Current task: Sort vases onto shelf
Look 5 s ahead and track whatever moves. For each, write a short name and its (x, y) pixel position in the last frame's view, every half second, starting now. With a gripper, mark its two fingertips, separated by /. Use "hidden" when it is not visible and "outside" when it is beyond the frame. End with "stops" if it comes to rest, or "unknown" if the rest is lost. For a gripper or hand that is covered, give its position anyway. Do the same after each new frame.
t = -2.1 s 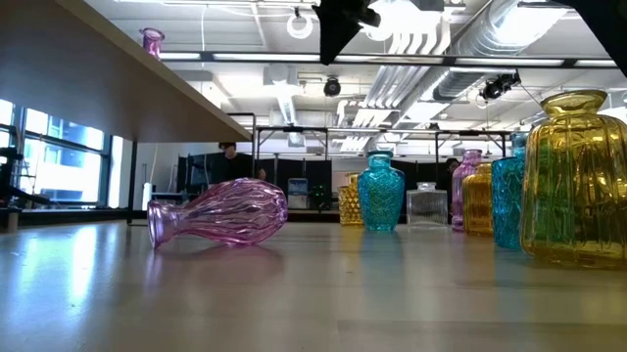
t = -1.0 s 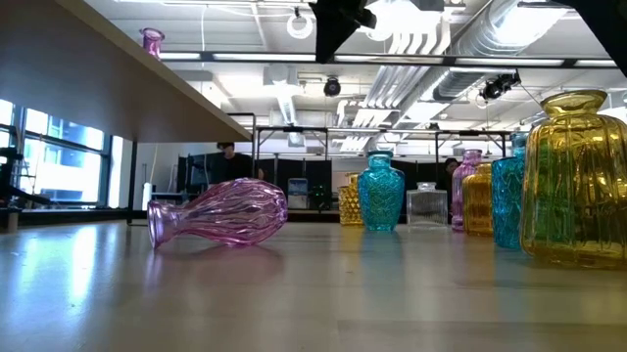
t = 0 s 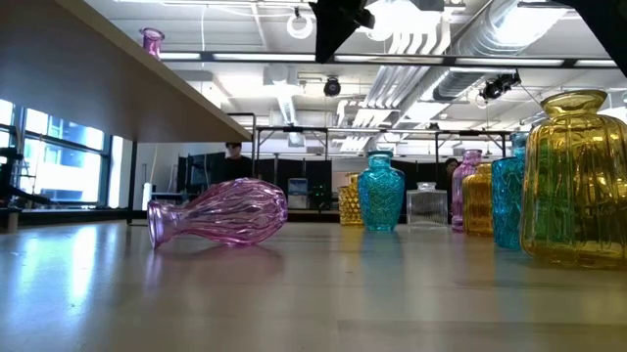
robot's left gripper: outside outside outside outside outside (264, 2)/(264, 2) outside (213, 21)/(213, 21) (196, 25)/(196, 25) (192, 28)/(192, 28) (184, 22)/(184, 22)
robot's right gripper: (319, 63)/(319, 63) (360, 41)/(360, 41) (401, 38)/(401, 38) (390, 39)/(390, 39) (387, 38)/(387, 38) (387, 38)/(387, 38) (353, 17)/(353, 17) (357, 55)/(357, 55) (332, 91)/(332, 91) (277, 38)/(277, 38) outside

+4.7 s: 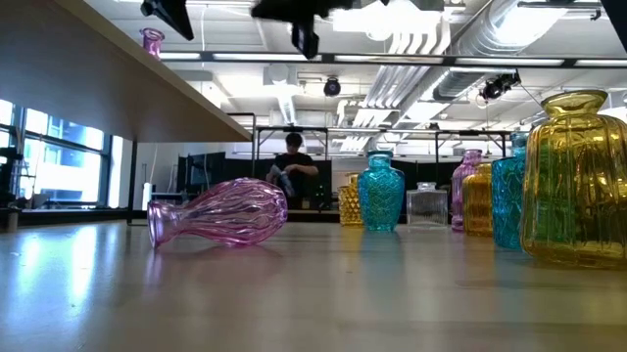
pink textured glass vase: (220, 212) (220, 212) (220, 212) (220, 212) (220, 212) (218, 212) (208, 213) stops
robot's left gripper: (187, 31)/(187, 31) (181, 14)/(181, 14) (172, 1)/(172, 1) stops
robot's right gripper: (251, 12)/(251, 12) outside (198, 3)/(198, 3) (244, 74)/(244, 74) (233, 73)/(232, 80) (239, 124)/(241, 156) (233, 169)/(236, 191) (223, 166)/(240, 194) (178, 131)/(210, 175) (184, 128)/(213, 175) (180, 90)/(207, 151)

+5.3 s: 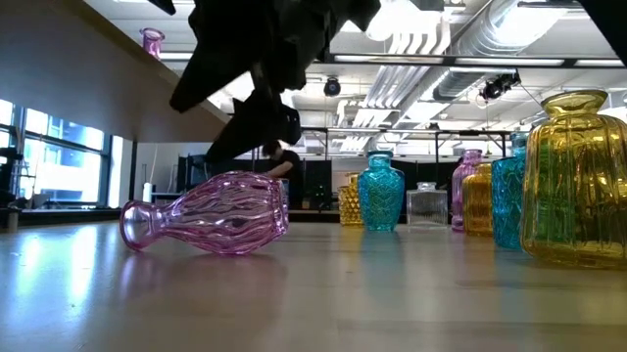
pink textured glass vase: (209, 214) (223, 214) (238, 214) (253, 214) (279, 214) (294, 187) (293, 120) (268, 56) (232, 26) (218, 38) (212, 58)
robot's left gripper: (169, 4)/(169, 4) (169, 4)/(169, 4) (167, 4)/(167, 4) (166, 5)/(166, 5) (166, 5)/(166, 5) (166, 5)/(166, 5) (166, 5)/(166, 4) outside outside outside outside
robot's right gripper: (183, 117)/(212, 164) (196, 165)/(225, 194) (210, 247)/(239, 260) (226, 260)/(245, 267) (240, 265)/(250, 270) (248, 249)/(255, 254) (242, 149)/(249, 157) (230, 57)/(238, 67) (189, 5)/(197, 14) (182, 23)/(191, 29) (188, 46)/(198, 50)

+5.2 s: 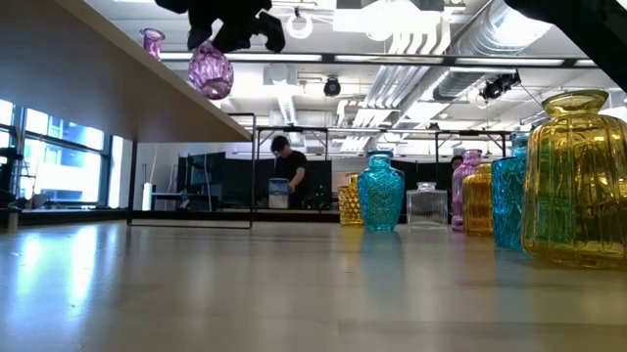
pink textured glass vase: (210, 66) (285, 48) (249, 51) (232, 62) (224, 73) (221, 81) (220, 83) (214, 89) stops
robot's right gripper: (193, 47)/(203, 50) (262, 34)/(272, 35) (226, 18)/(236, 22) (214, 42)/(222, 47) (213, 48)/(220, 55) (207, 55)/(215, 61) (205, 63)/(214, 69) (196, 67)/(204, 74) (199, 68)/(206, 74) (192, 66)/(205, 76) (190, 59)/(204, 70)

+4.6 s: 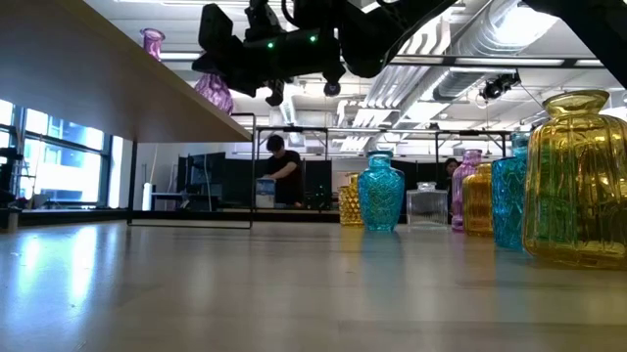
pink textured glass vase: (212, 89) (212, 88) (206, 85) (200, 82) stops
robot's right gripper: (192, 66)/(205, 77) (190, 55)/(204, 67) (185, 63)/(199, 75) (179, 65)/(193, 80) (176, 62)/(196, 85) (176, 34)/(194, 60) (196, 2)/(214, 29) outside (230, 38)/(230, 38) (225, 86)/(225, 86) (222, 88)/(222, 88)

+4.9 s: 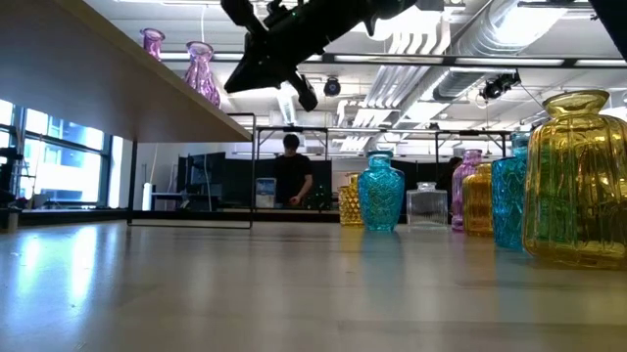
pink textured glass vase: (202, 82) (190, 83) (190, 83) (190, 83) (190, 83) (190, 83) (190, 83) (190, 83) (190, 83) (185, 84) (184, 85)
robot's right gripper: (224, 87)/(224, 87) (214, 90)/(214, 90) (209, 82)/(209, 82) (207, 81)/(207, 81) (210, 79)/(210, 79) (232, 54)/(232, 54) (221, 30)/(221, 30) (219, 60)/(219, 60) (201, 81)/(201, 81) (193, 79)/(193, 79) (192, 82)/(192, 82)

